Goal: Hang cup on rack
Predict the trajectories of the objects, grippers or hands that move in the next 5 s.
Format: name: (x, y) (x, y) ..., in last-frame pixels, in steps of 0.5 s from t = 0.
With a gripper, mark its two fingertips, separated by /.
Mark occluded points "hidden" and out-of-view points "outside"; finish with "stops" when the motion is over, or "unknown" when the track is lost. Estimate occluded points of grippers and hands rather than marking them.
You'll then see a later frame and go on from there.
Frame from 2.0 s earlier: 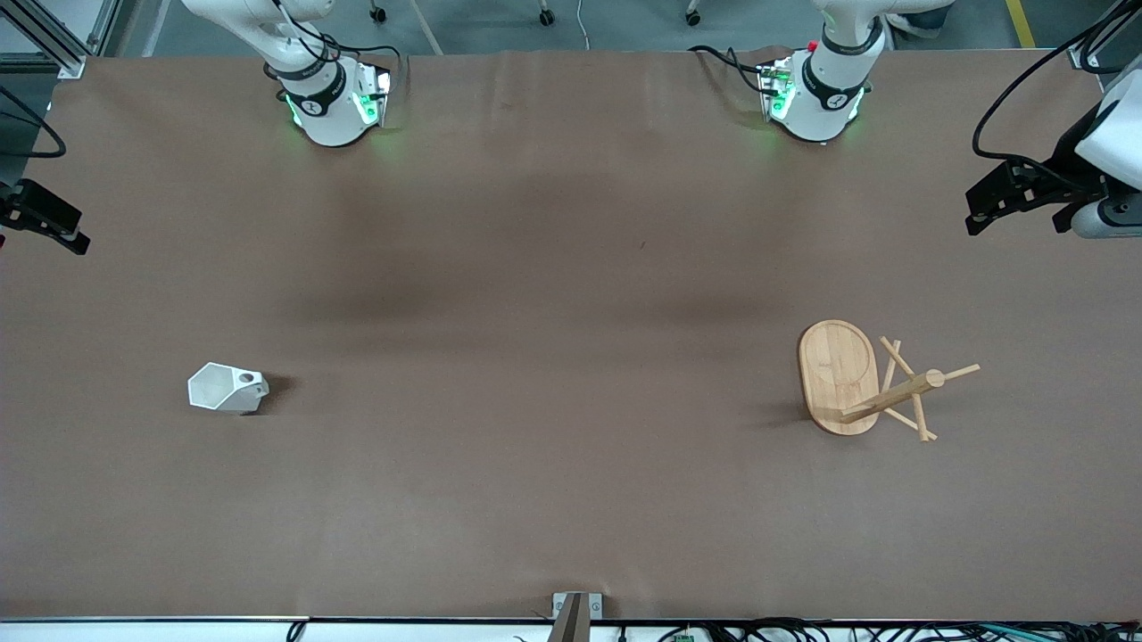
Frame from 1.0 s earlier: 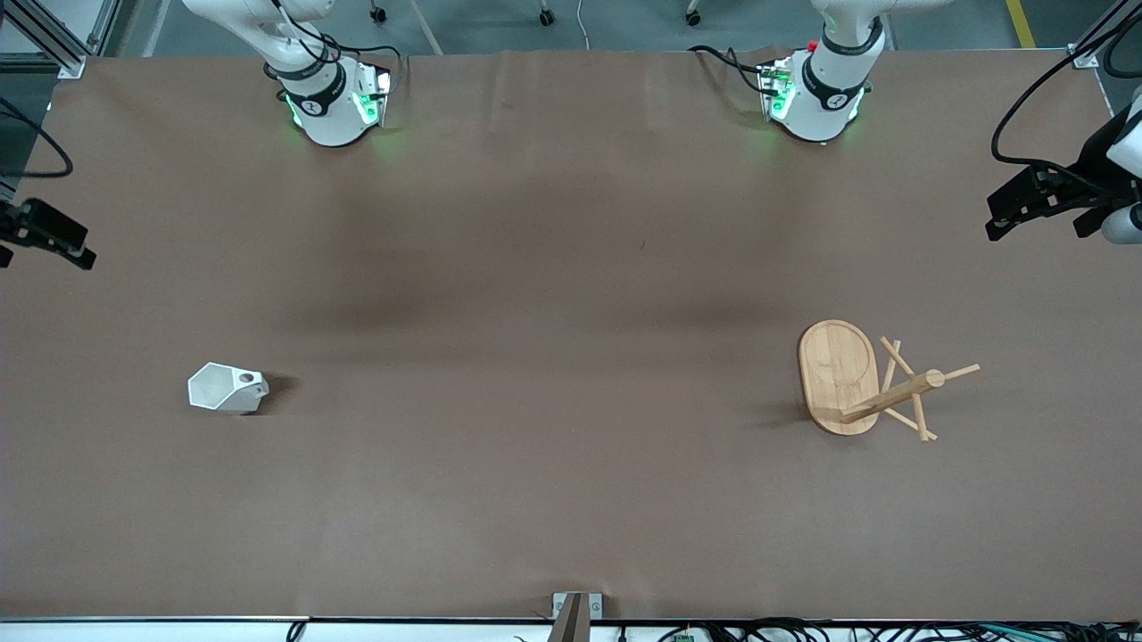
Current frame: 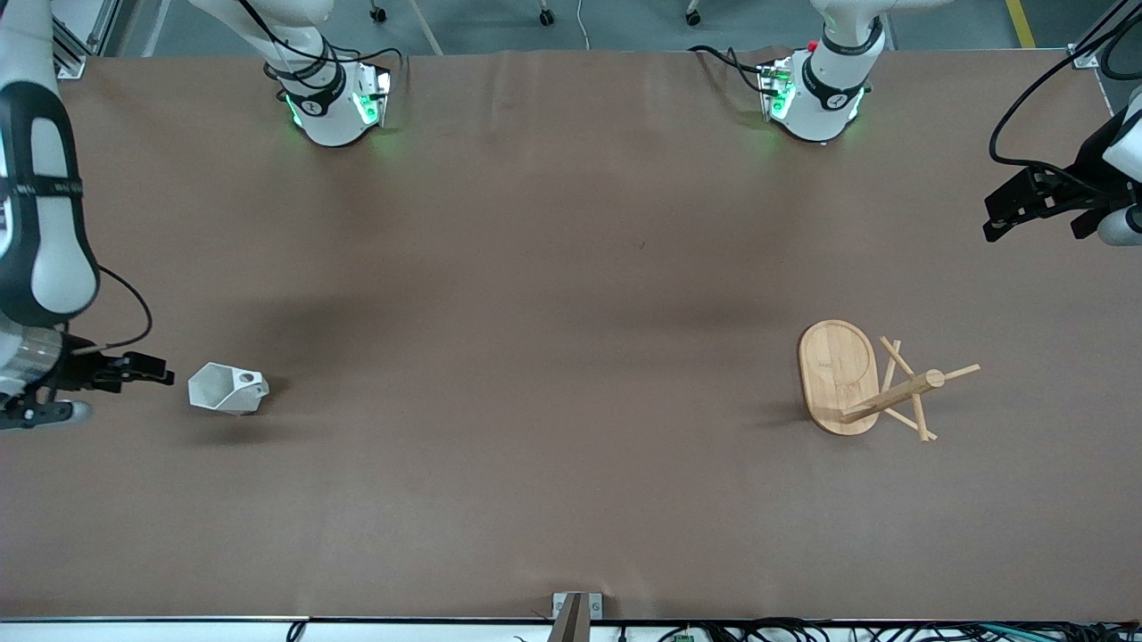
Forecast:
white faceted cup: (227, 387) (227, 387) (227, 387) (229, 384) (237, 374) (311, 366) (399, 333) (481, 289) (527, 232) (561, 202) (566, 202)
robot's left gripper: (991, 235)/(1072, 232) (991, 235)/(1072, 232) (990, 234)/(1072, 233) (989, 233)/(1071, 233) (958, 231)/(1035, 236) (849, 200)/(922, 229) (740, 146)/(796, 196) (652, 128)/(694, 188) (610, 157)/(641, 219) (596, 156)/(622, 219) (594, 155)/(620, 218)
robot's right gripper: (117, 384)/(166, 377) (161, 392)/(207, 383) (179, 393)/(222, 384) (196, 393)/(204, 391) (195, 384)/(197, 384) (275, 368)/(276, 368) (384, 347)/(386, 346) (462, 308)/(463, 307) (497, 248)/(498, 246) (536, 227)/(536, 225) (543, 225)/(544, 223)

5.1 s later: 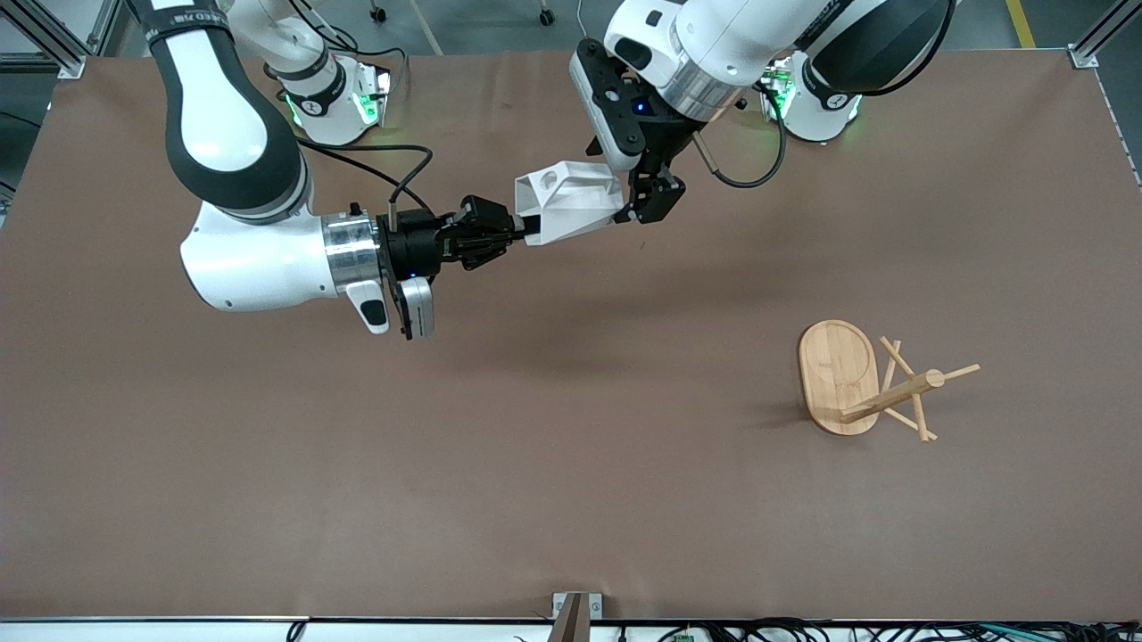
white faceted cup: (567, 202) (567, 202) (567, 202) (563, 202) (588, 232) (651, 282) (741, 317) (796, 331) (810, 344) (825, 357) (833, 359)
robot's left gripper: (594, 155)/(620, 217) (591, 156)/(617, 217) (583, 164)/(607, 222) (582, 180)/(601, 225) (600, 199)/(623, 243) (647, 245)/(684, 277) (734, 283)/(777, 304) (801, 297)/(843, 310) (824, 314)/(865, 327) (815, 327)/(853, 341) (816, 326)/(854, 340)
robot's right gripper: (543, 225)/(544, 223) (543, 224)/(543, 223) (542, 225)/(543, 223) (540, 227)/(541, 223) (506, 258)/(514, 226) (387, 299)/(407, 261) (233, 295)/(276, 259) (97, 290)/(162, 265) (42, 275)/(121, 262) (28, 258)/(108, 247) (47, 247)/(122, 243)

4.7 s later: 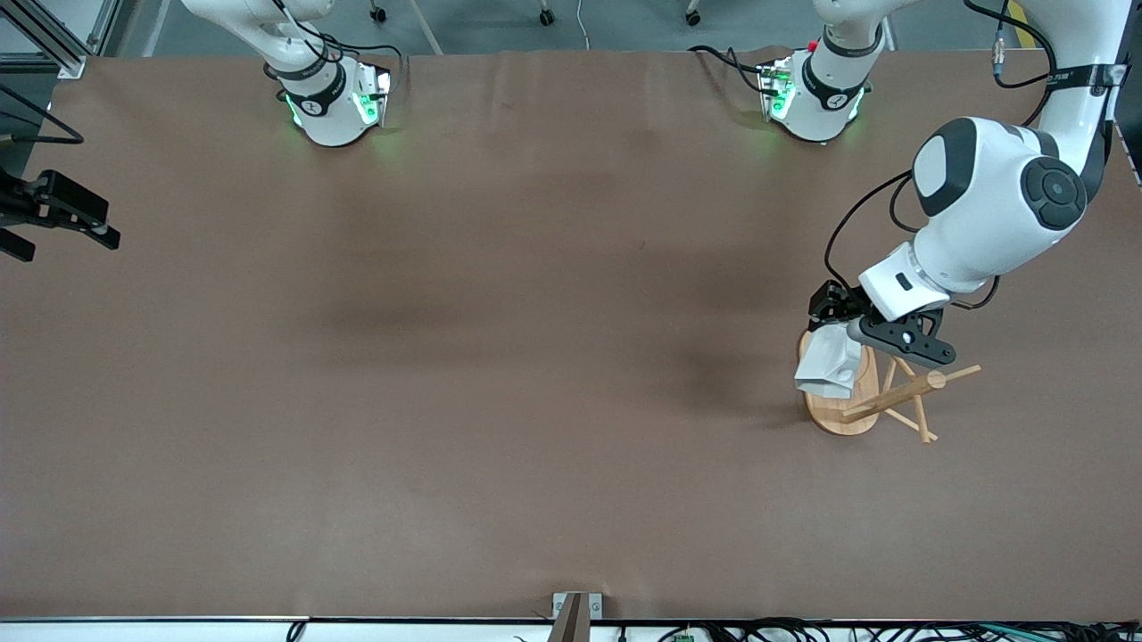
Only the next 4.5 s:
white faceted cup: (830, 362) (835, 357) (846, 353) (857, 349) (864, 354) (868, 365) (871, 376) stops
robot's left gripper: (815, 327)/(853, 342) (820, 323)/(858, 336) (841, 311)/(878, 329) (858, 310)/(893, 333) (859, 317)/(893, 341) (864, 327)/(900, 353) (863, 324)/(910, 357) (884, 314)/(939, 338) (925, 309)/(986, 314) (966, 293)/(1047, 294)
robot's right gripper: (36, 253)/(115, 243) (45, 239)/(121, 237) (34, 221)/(111, 221) (12, 215)/(90, 218) stops

